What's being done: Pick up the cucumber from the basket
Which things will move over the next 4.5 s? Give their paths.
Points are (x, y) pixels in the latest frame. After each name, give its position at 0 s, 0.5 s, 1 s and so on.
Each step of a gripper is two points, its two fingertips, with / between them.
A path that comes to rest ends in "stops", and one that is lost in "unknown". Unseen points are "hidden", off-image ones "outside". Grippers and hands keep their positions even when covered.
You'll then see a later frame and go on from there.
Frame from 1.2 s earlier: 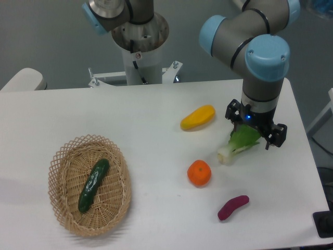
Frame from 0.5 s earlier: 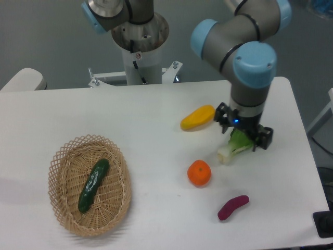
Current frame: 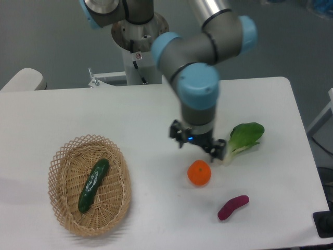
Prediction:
dark green cucumber: (93, 185) (93, 185) (93, 185) (93, 185) (93, 185) (96, 186) (104, 189) (113, 193) (171, 173) (225, 148)
gripper: (214, 159)/(185, 146) (159, 166)/(129, 159) (118, 176)/(90, 169) (107, 183)/(81, 175) (104, 185)/(78, 177) (96, 186)/(88, 183) (95, 189)/(87, 186) (106, 196)/(98, 193) (173, 175)/(165, 171) (238, 147)/(231, 142)

